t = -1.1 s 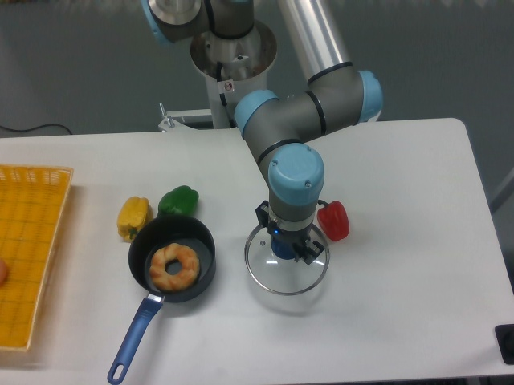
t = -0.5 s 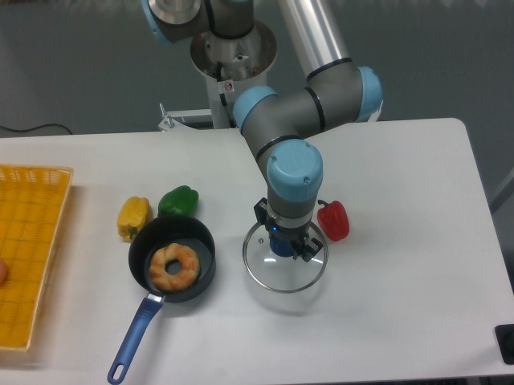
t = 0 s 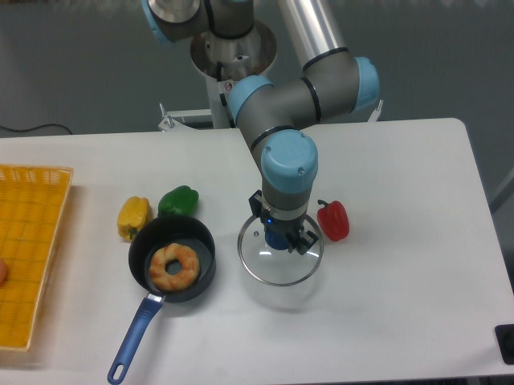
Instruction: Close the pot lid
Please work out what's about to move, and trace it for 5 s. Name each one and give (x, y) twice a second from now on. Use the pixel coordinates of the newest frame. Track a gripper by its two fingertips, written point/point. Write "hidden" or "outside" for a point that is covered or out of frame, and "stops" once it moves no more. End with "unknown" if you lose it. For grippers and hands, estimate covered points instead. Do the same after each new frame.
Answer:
glass lid with blue knob: (280, 249) (267, 241) (243, 241) (218, 241) (200, 245) (186, 248) (178, 250) (176, 252) (175, 254) stops
gripper: (291, 247)/(270, 229) (279, 241)/(258, 223) (254, 241)/(233, 223) (228, 243)/(207, 225) (202, 245)/(181, 228) (190, 250)/(170, 233) (186, 251)/(166, 233) (182, 256)/(162, 238) stops

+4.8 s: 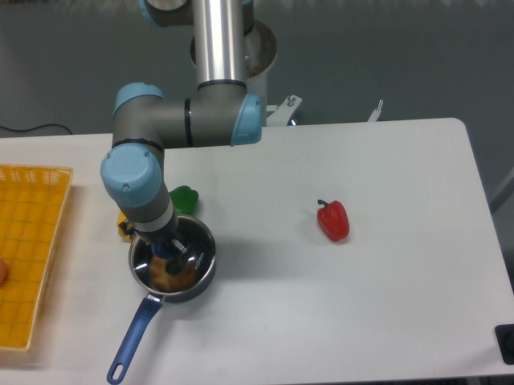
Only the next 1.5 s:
gripper: (179, 256)/(159, 238) (184, 259)/(153, 231) (185, 260)/(154, 232) (244, 257)/(214, 225)

